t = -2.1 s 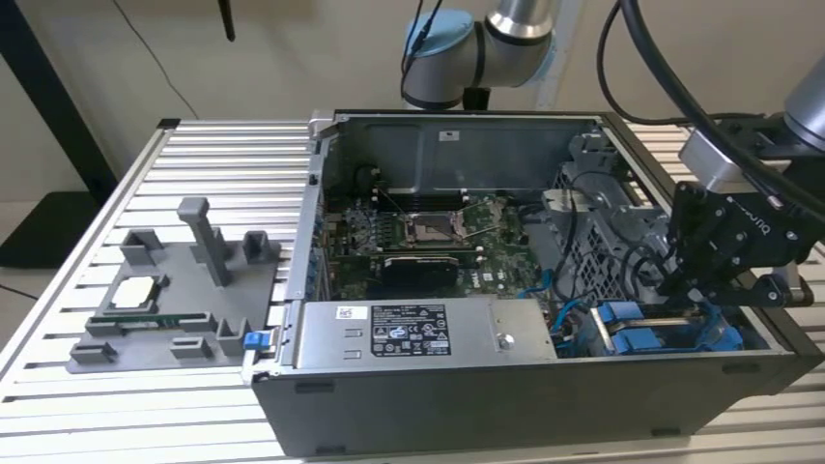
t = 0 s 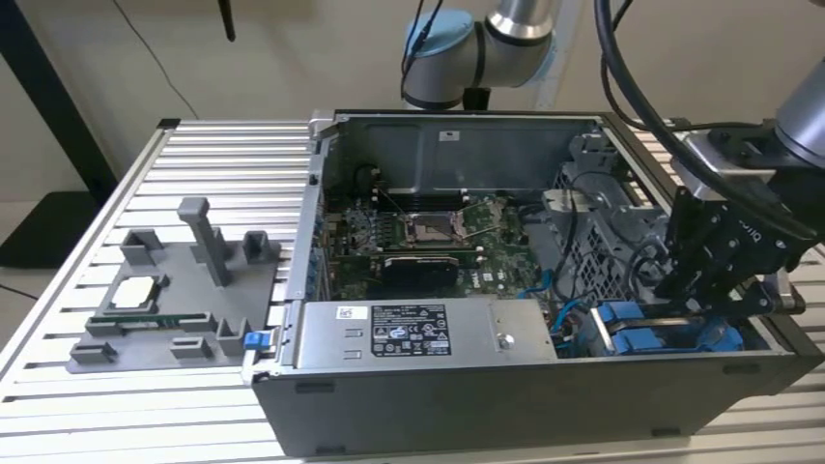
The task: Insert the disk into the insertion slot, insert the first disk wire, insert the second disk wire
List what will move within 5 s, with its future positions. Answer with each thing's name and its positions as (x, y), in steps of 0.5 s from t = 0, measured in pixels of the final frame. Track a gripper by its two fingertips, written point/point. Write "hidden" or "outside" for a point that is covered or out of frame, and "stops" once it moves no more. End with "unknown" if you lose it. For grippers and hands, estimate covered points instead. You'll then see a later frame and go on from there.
gripper: (656, 260)/(702, 337) (664, 248)/(712, 326) (674, 233)/(725, 311) (679, 222)/(732, 299) (680, 210)/(732, 284) (682, 201)/(733, 272) (685, 192)/(736, 261) (688, 186)/(739, 253) (695, 184)/(747, 251) stops

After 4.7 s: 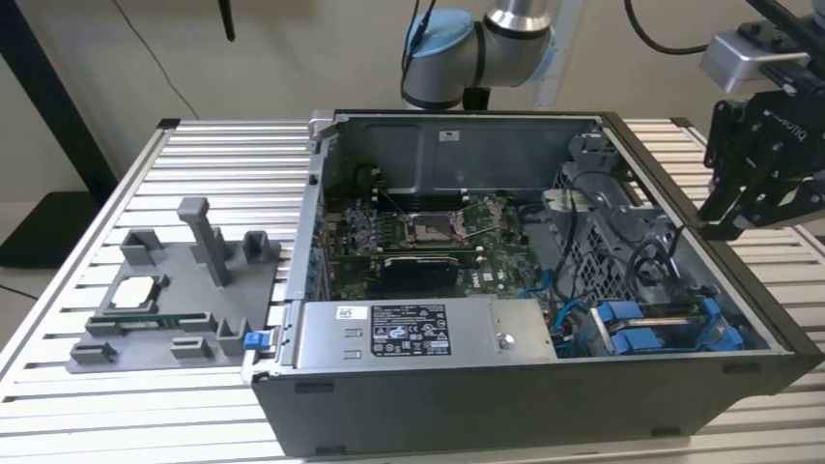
gripper: (698, 187)/(750, 254) (712, 230)/(712, 230) (711, 232)/(711, 232) (711, 232)/(711, 232) (712, 233)/(712, 233) (706, 229)/(706, 229) (690, 228)/(690, 228) (670, 230)/(670, 230) (657, 236)/(657, 236) (652, 246)/(652, 246) (656, 255)/(656, 255)

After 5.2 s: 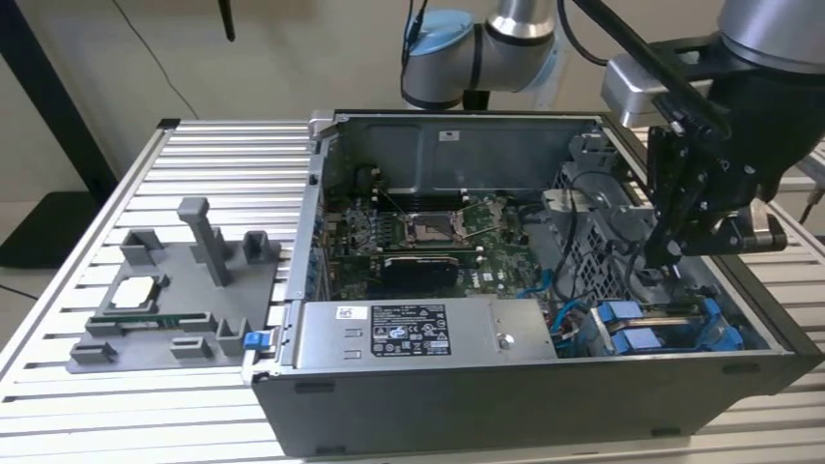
gripper: (659, 256)/(659, 256) (662, 260)/(662, 260) (657, 268)/(657, 268) (653, 276)/(653, 276) (652, 280)/(652, 280) (652, 280)/(652, 280) (651, 281)/(651, 281) (650, 282)/(650, 282) (650, 284)/(650, 284) (653, 286)/(653, 286) (658, 289)/(658, 289)

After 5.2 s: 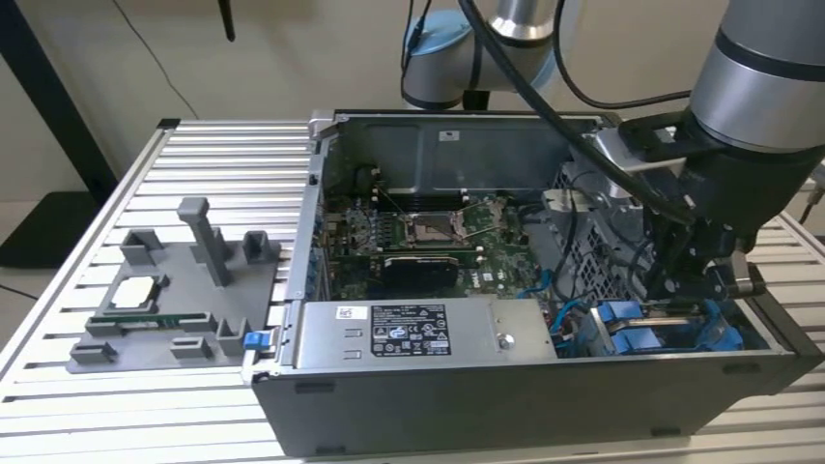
gripper: (661, 290)/(661, 290) (666, 293)/(666, 293) (667, 296)/(667, 296) (669, 296)/(669, 296) (669, 295)/(669, 295) (669, 295)/(669, 295) (669, 294)/(669, 294) (669, 295)/(669, 295) (668, 298)/(668, 298) (667, 300)/(667, 300) (656, 247)/(703, 326)

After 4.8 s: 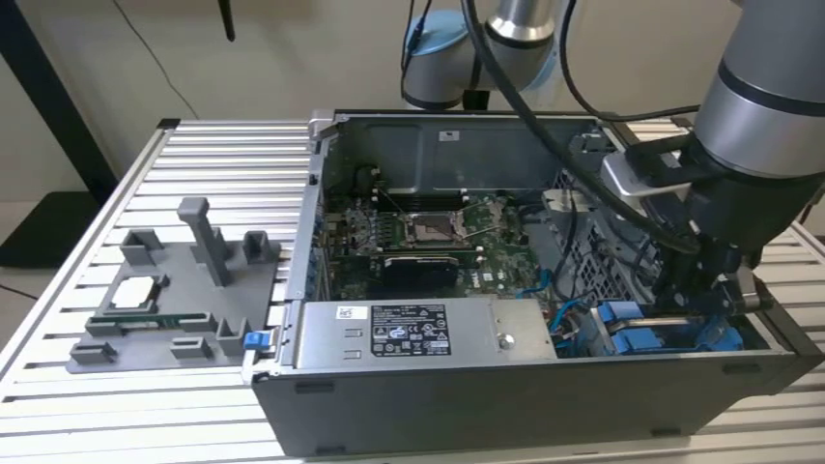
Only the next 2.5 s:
gripper: (652, 253)/(698, 332) (660, 241)/(708, 321) (664, 235)/(713, 315) (665, 233)/(715, 313) (670, 226)/(721, 306) (671, 223)/(723, 303)

